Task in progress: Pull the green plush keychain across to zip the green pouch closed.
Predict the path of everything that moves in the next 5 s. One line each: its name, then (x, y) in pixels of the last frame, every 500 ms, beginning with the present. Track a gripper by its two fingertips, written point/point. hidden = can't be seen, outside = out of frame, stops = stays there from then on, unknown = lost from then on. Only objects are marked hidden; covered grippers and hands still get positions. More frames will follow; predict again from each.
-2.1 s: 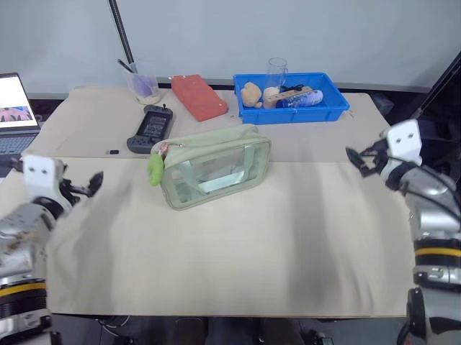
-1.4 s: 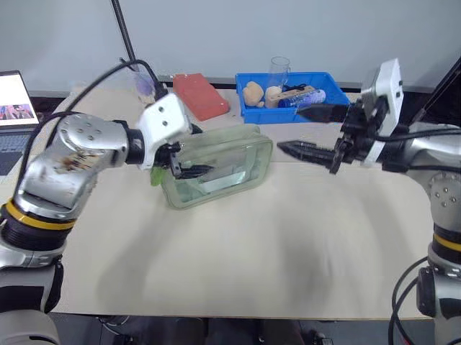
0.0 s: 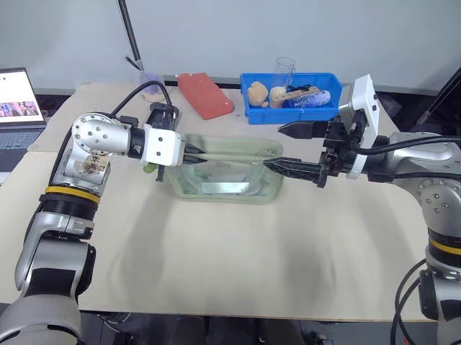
green plush keychain: (155, 158) (155, 159) (157, 158) (157, 157) (157, 157) (158, 156) (159, 157) (159, 157) (159, 159) (160, 170) (160, 168)
left gripper: (206, 152)/(208, 160) (205, 155)/(207, 163) (213, 149)/(208, 173) (226, 133)/(224, 180) (215, 140)/(220, 184) (126, 125)/(154, 135) (138, 157)/(158, 164) (153, 157)/(158, 162) (150, 147)/(155, 150) (159, 162)/(163, 167) (161, 156)/(164, 161)
right gripper: (277, 129)/(263, 162) (281, 135)/(267, 167) (283, 136)/(269, 167) (281, 142)/(269, 176) (275, 160)/(271, 167) (273, 162)/(269, 167) (272, 162)/(268, 167) (272, 161)/(269, 167) (273, 161)/(269, 167) stops

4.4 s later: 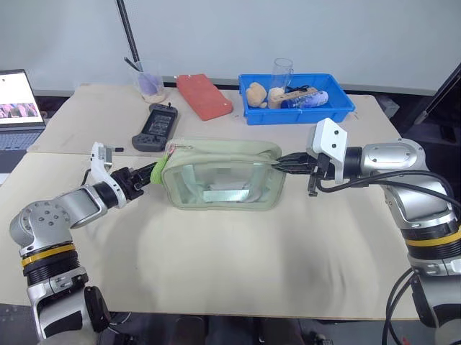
green plush keychain: (159, 170) (163, 172) (150, 152) (149, 129) (192, 135) (194, 141) (194, 139) (194, 139) (196, 139) (198, 139) (201, 139)
left gripper: (158, 162)/(162, 167) (164, 160)/(167, 165) (149, 141)/(153, 146) (148, 116)/(152, 121) (194, 121)/(197, 125) (186, 132)/(194, 139) (149, 163)/(167, 184) (168, 163)/(177, 171) (171, 164)/(178, 170) (174, 164)/(179, 168) (176, 166)/(180, 169)
right gripper: (275, 160)/(272, 166) (276, 160)/(272, 166) (275, 158)/(271, 164) (274, 155)/(271, 161) (273, 155)/(269, 161) (273, 156)/(270, 161) (273, 154)/(270, 160) (265, 151)/(260, 160) (226, 139)/(223, 163) (187, 127)/(185, 166) (188, 140)/(187, 149)

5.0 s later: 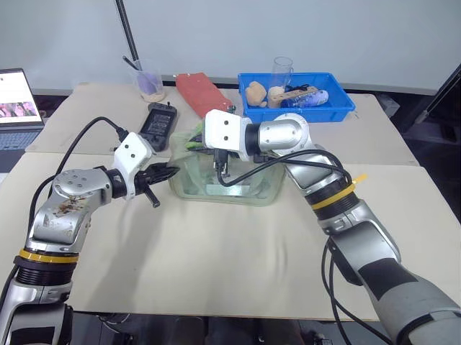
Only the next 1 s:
green plush keychain: (201, 139) (257, 110) (318, 148)
right gripper: (188, 140)/(187, 149) (251, 98)/(245, 106) (317, 135)/(310, 139)

